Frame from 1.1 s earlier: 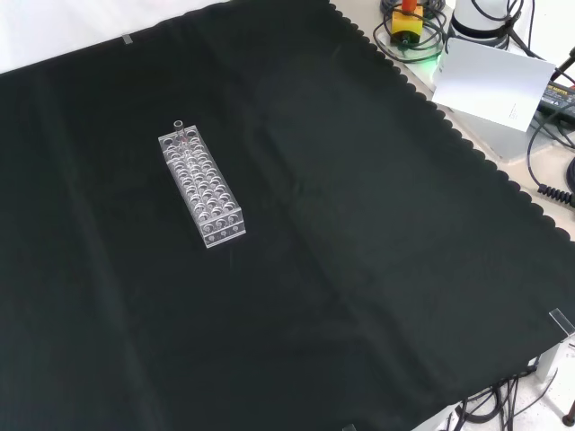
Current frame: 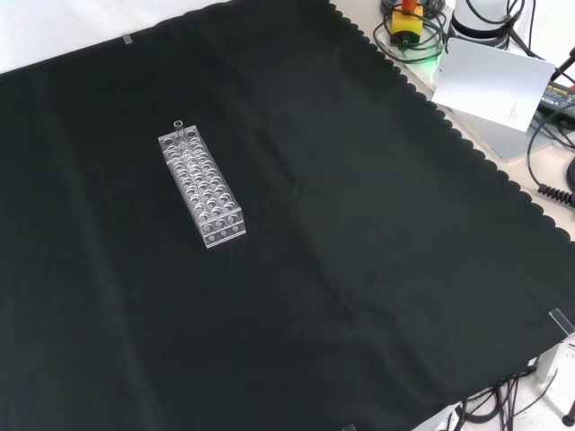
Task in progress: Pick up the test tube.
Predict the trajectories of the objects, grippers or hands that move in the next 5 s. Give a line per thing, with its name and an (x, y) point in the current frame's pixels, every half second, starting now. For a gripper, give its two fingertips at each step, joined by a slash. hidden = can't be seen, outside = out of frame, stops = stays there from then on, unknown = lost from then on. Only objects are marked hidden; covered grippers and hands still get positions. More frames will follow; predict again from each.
black and white robot gripper: outside outside (182, 19)/(253, 34) (158, 59)/(223, 66) (155, 82)/(204, 82) (152, 103)/(198, 102) (145, 119)/(188, 117) (146, 128)/(187, 124) (155, 134)/(195, 130) (162, 141)/(199, 134) (168, 142)/(199, 136)

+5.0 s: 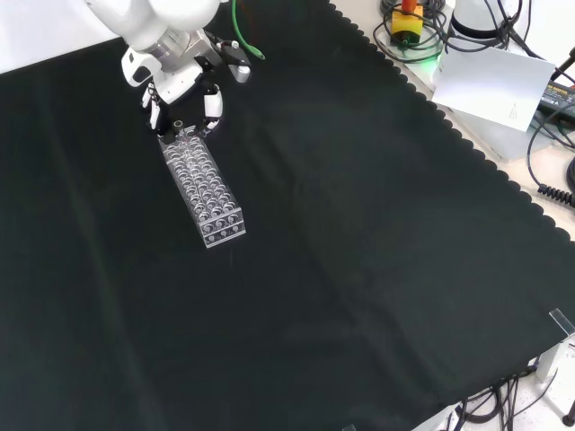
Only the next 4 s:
clear test tube: (182, 147) (186, 149) (189, 151) (189, 149) (188, 147) (187, 143) (184, 133) (180, 119) (178, 110)
black and white robot gripper: (168, 142)/(199, 136) (172, 143)/(195, 137) (176, 144)/(196, 140) (177, 143)/(195, 140) (177, 140)/(195, 138) (176, 136)/(194, 135) (173, 125)/(191, 124) (169, 109)/(187, 109) (166, 100)/(185, 100)

